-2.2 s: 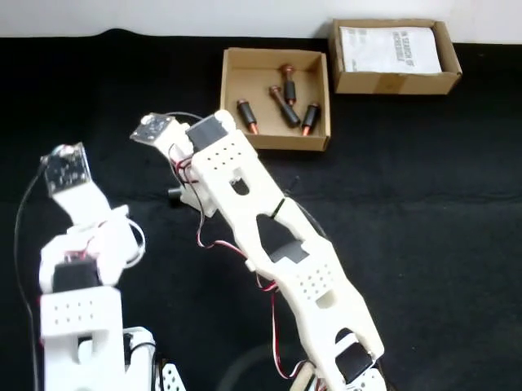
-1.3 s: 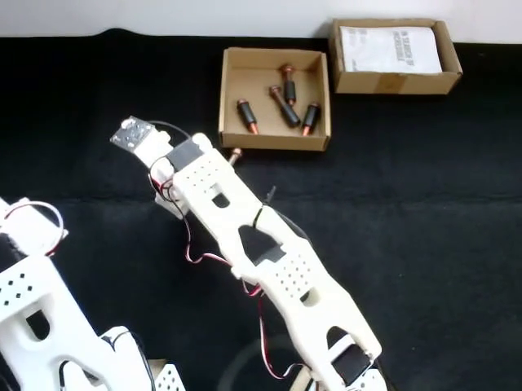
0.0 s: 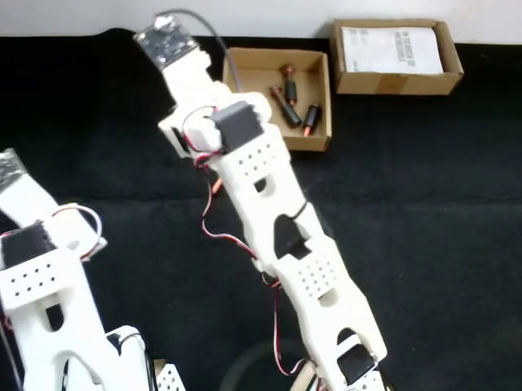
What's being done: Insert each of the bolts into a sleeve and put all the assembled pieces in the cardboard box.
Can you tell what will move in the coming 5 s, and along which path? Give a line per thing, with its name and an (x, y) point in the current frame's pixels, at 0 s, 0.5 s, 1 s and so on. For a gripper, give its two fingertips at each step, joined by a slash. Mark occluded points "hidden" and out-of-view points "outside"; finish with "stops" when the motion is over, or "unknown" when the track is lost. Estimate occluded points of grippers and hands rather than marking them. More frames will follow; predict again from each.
black sleeve: (180, 116) (218, 74) (272, 105) (323, 148) hidden (359, 255) (357, 262) (357, 261) (357, 253) (353, 233) (339, 199)
left gripper: (69, 246)/(80, 240) (114, 234)/(129, 229) (140, 215)/(159, 215) (176, 187)/(197, 190) (208, 181)/(228, 187) (219, 171)/(240, 180) (221, 163)/(241, 173) (220, 165)/(234, 173) (224, 160)/(232, 165) (219, 128)/(227, 131) (208, 71)/(218, 73)
right gripper: (176, 125)/(188, 115) (210, 85)/(227, 74) (260, 115)/(281, 106) (318, 165)/(340, 161) (348, 212)/(368, 211) (348, 258)/(368, 256) (347, 264)/(366, 262) (346, 263)/(366, 261) (345, 254)/(366, 253) (341, 233)/(362, 233) (328, 196)/(349, 197)

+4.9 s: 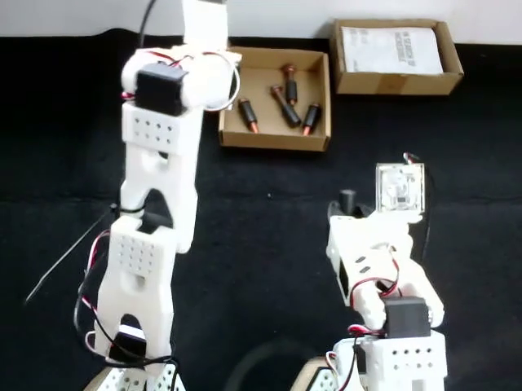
black sleeve: (347, 205) (308, 175) (278, 175) (266, 176) (266, 177) (267, 179) hidden (261, 181) (261, 181) (261, 181) (265, 182)
copper bolt: hidden (202, 38) (194, 96) (203, 123) (225, 130) (246, 137) (263, 145) (268, 149) (265, 154) (268, 141) (267, 136)
left gripper: (210, 77)/(220, 80) (197, 46)/(210, 48) (188, 99)/(202, 101) (197, 124)/(212, 126) (218, 129)/(235, 132) (240, 134)/(257, 137) (255, 137)/(273, 141) (259, 142)/(278, 147) (256, 144)/(276, 150) (261, 132)/(279, 138) (260, 128)/(277, 134)
right gripper: (336, 203)/(357, 204) (295, 171)/(316, 169) (266, 172)/(287, 167) (254, 173)/(275, 167) (255, 174)/(275, 168) (255, 176)/(275, 170) (251, 179)/(270, 173) (250, 179)/(270, 173) (250, 178)/(270, 173) (250, 178)/(270, 173) (254, 180)/(274, 175)

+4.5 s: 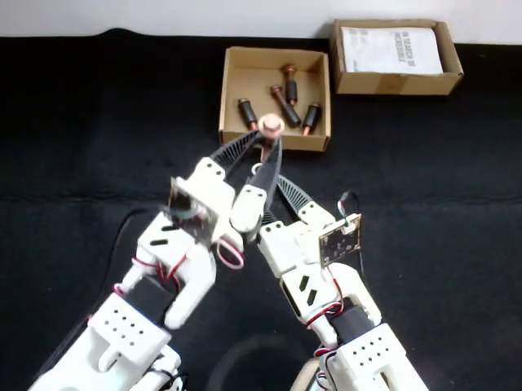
black sleeve: (261, 181) (265, 182) (268, 182) (267, 182) (268, 181) (267, 181) (261, 183) (277, 175) (309, 152) (315, 75) (305, 23)
copper bolt: (268, 141) (267, 136) (266, 136) (265, 140) (265, 141) (265, 152) (260, 175) (277, 173) (309, 150) (315, 73) (305, 21)
left gripper: (261, 132)/(279, 138) (260, 128)/(277, 134) (260, 130)/(275, 135) (259, 135)/(274, 139) (259, 138)/(274, 142) (255, 151)/(276, 156) (238, 175)/(274, 185) (209, 188)/(221, 191) (144, 180)/(148, 181) (115, 187)/(120, 187) (108, 206)/(113, 205)
right gripper: (250, 178)/(270, 173) (254, 180)/(274, 175) (256, 182)/(277, 176) (256, 181)/(276, 176) (257, 180)/(277, 174) (255, 179)/(276, 172) (247, 177)/(270, 170) (263, 168)/(287, 162) (296, 147)/(320, 145) (301, 74)/(324, 73) (293, 27)/(313, 25)

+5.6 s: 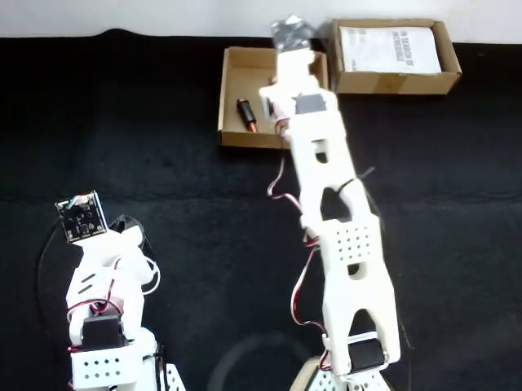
copper bolt: (278, 91) (266, 107) hidden (267, 120) stops
left gripper: (119, 217)/(124, 216) (119, 217)/(124, 216) (119, 217)/(124, 216) (119, 217)/(124, 216) (125, 220)/(130, 219) (142, 234)/(146, 234) (157, 267)/(162, 267) (160, 283)/(165, 283) stops
right gripper: (272, 98)/(285, 93) (258, 113)/(276, 105) (260, 97)/(283, 88) (278, 80)/(294, 74) (311, 109)/(319, 106) (346, 173)/(354, 172) (318, 238)/(324, 235) (302, 263)/(308, 261) (303, 269)/(309, 266) (306, 282)/(312, 280) (306, 283)/(312, 280)

